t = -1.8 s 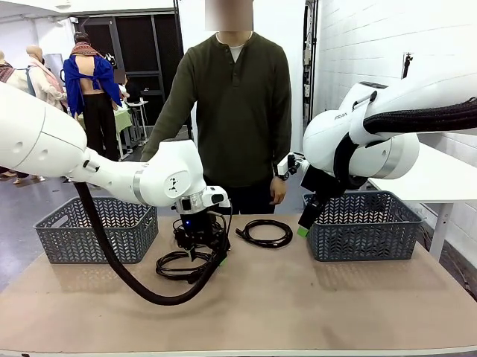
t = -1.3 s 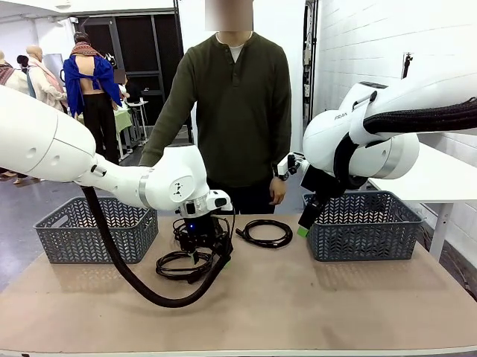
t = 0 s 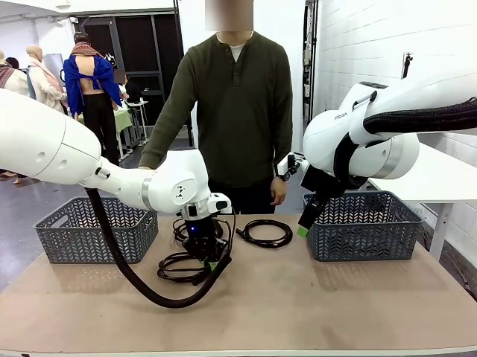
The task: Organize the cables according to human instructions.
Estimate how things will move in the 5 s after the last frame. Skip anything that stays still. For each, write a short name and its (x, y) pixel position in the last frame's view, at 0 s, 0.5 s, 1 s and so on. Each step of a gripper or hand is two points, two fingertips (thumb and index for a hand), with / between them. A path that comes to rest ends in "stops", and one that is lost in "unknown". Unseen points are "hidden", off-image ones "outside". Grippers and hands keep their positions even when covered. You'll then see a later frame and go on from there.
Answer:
coiled black power cable: (188, 267) (187, 268) (178, 253) (163, 230) (149, 206) (144, 201) (141, 200) (134, 199) (113, 193) (93, 191) (84, 201)
hand on the left: (140, 187)/(130, 193) outside outside outside (194, 199)/(189, 203) (195, 201)/(191, 204) (197, 203)/(193, 206) stops
robot's left gripper: (216, 271)/(208, 270) (215, 272)/(210, 271) (209, 259)/(204, 258) (199, 230)/(194, 228) (172, 208)/(168, 206) (155, 201)/(151, 199) (160, 204)/(156, 202) (154, 202)/(151, 200) (122, 195)/(121, 192) (96, 200)/(96, 196) (82, 212)/(83, 208)

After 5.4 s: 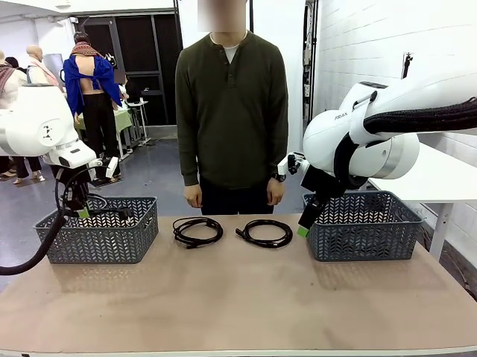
coiled black power cable: (87, 207) (89, 208) (91, 209) (94, 226) (97, 242) stops
robot's left gripper: (85, 218)/(87, 214) (87, 222)/(88, 218) (90, 219)/(91, 216) (94, 214)/(95, 210) (95, 214)/(98, 206) (94, 212)/(99, 197) (94, 213)/(99, 197) (94, 213)/(99, 196) (104, 206)/(108, 189) (113, 211)/(116, 194) (130, 218)/(133, 199)

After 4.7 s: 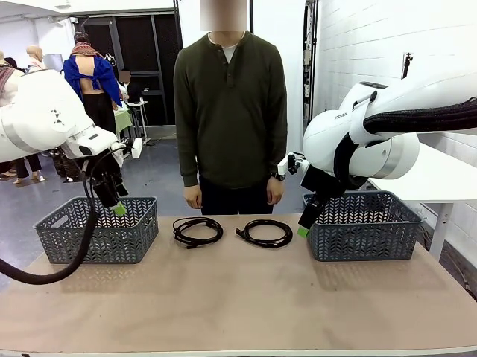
hand on the left: (200, 208)/(197, 210) (201, 207)/(198, 209) (201, 207)/(198, 209) (202, 207)/(199, 208) (206, 207)/(202, 208) (215, 204)/(211, 206) (218, 203)/(214, 204) (211, 205)/(207, 206) (204, 207)/(201, 208) (199, 209)/(196, 210) (201, 209)/(197, 210)
hand on the right: (268, 200)/(268, 204) (269, 200)/(269, 204) (269, 201)/(269, 204) (278, 202)/(281, 207) outside outside outside outside outside (322, 190)/(347, 192) (322, 190)/(347, 192)
robot's left gripper: (122, 213)/(125, 196) (131, 221)/(133, 202) stops
robot's right gripper: (314, 217)/(301, 234) (314, 217)/(301, 234) (314, 217)/(301, 234) (314, 217)/(301, 234) (314, 217)/(301, 234) (314, 217)/(301, 234) (314, 217)/(301, 234) (314, 217)/(301, 234) (311, 210)/(297, 227) (287, 205)/(271, 220) (276, 204)/(260, 220)

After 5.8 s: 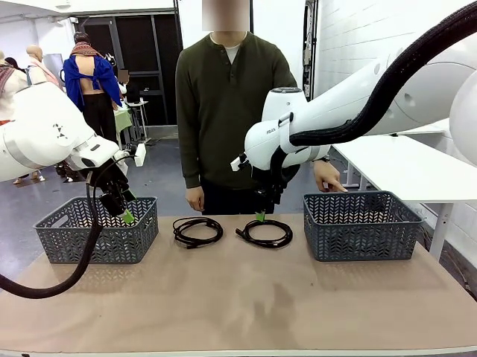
coiled black cable: (265, 234) (265, 234) (265, 234) (265, 234) (265, 234) (265, 234) (265, 234) (265, 234) (260, 233) (260, 221) (263, 198)
hand on the right: (322, 190)/(347, 192) (322, 190)/(347, 192) (323, 190)/(347, 192) (323, 190)/(347, 192) (323, 190)/(347, 192) (323, 190)/(347, 192) (323, 190)/(347, 192) (323, 190)/(347, 192) (323, 190)/(347, 192) (323, 190)/(347, 191) (323, 189)/(339, 187)
robot's right gripper: (275, 204)/(259, 219) (269, 211)/(256, 227) (264, 223)/(252, 239) (260, 232)/(249, 246) (259, 234)/(250, 248) (258, 234)/(248, 248) (256, 235)/(247, 248) (254, 241)/(250, 247) (252, 242)/(251, 243) (253, 229)/(251, 231) (257, 207)/(257, 209)

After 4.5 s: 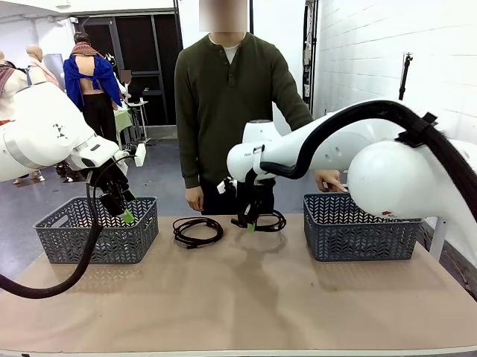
coiled black cable: (260, 221) (263, 198) (283, 189) (291, 186) (295, 184) (316, 186) (343, 194) (347, 200) (348, 201) (351, 228) (352, 237)
hand on the right: (323, 190)/(347, 191) (323, 189)/(339, 187) (290, 193)/(294, 196) (274, 197)/(274, 202) (274, 201)/(272, 206) stops
robot's right gripper: (253, 229)/(251, 231) (257, 207)/(257, 209) (282, 194)/(282, 196) (291, 197)/(291, 198) (290, 196)/(290, 198) (322, 191)/(322, 193) (349, 205)/(350, 208) (350, 211)/(351, 214) (351, 213)/(352, 215) (350, 211)/(353, 218) (348, 199)/(356, 213)

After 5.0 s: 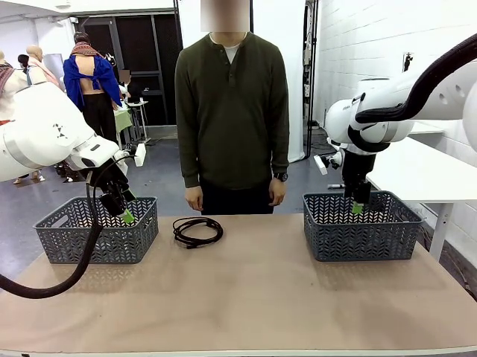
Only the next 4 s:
hand on the left: (202, 208)/(198, 210) (202, 208)/(198, 210) (202, 208)/(198, 210) (202, 208)/(198, 210) (201, 208)/(198, 210) (201, 208)/(197, 210) (200, 209)/(196, 210) (184, 205)/(178, 205) (146, 195)/(138, 190)
robot's right gripper: (348, 199)/(356, 213) (347, 194)/(354, 209) (347, 194)/(354, 209) (337, 186)/(335, 200) (322, 194)/(312, 212) (310, 200)/(298, 220) stops

